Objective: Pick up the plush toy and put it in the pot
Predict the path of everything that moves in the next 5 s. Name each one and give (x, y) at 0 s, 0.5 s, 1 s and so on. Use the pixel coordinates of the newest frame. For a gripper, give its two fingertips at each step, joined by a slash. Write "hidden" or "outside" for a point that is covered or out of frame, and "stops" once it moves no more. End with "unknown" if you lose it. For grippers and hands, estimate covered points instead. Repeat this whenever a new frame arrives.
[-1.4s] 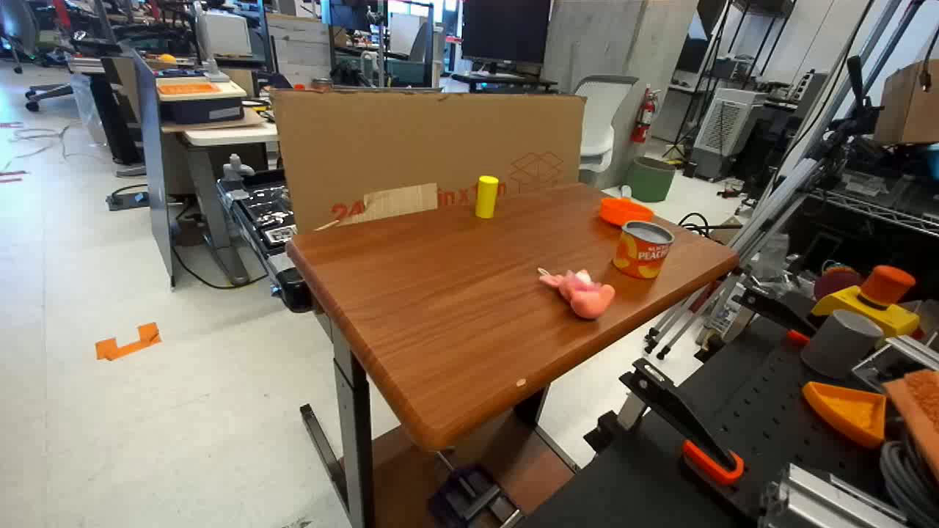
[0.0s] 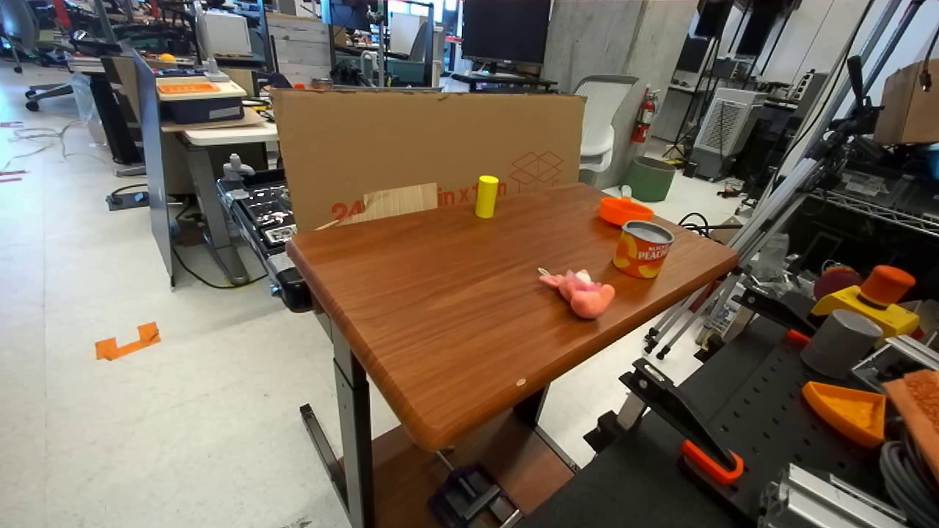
pink plush toy: (582, 295) (582, 295) (582, 295) (582, 295) (582, 295) (582, 291) (581, 237) (621, 67) (631, 65) (639, 120) (651, 150)
gripper: (748, 56)/(711, 40) (708, 168)/(663, 183) (688, 225)/(644, 252) (625, 251)/(571, 274) (586, 265)/(527, 284) (582, 292)/(542, 308) (574, 253)/(557, 258) (614, 80)/(597, 76) (630, 71)/(616, 68) (639, 134)/(626, 134) (655, 158)/(643, 160)

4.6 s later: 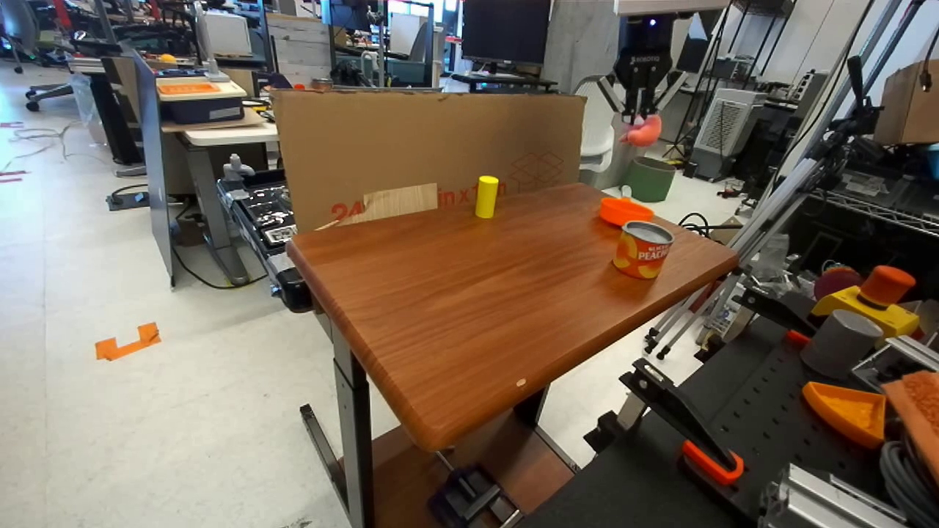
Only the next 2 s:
pink plush toy: (641, 132) (652, 154) (644, 180) (636, 190) (628, 199)
gripper: (644, 141)/(631, 141) (657, 161)/(644, 164) (648, 183)/(636, 187) (632, 197)/(621, 201) (647, 188)/(617, 200)

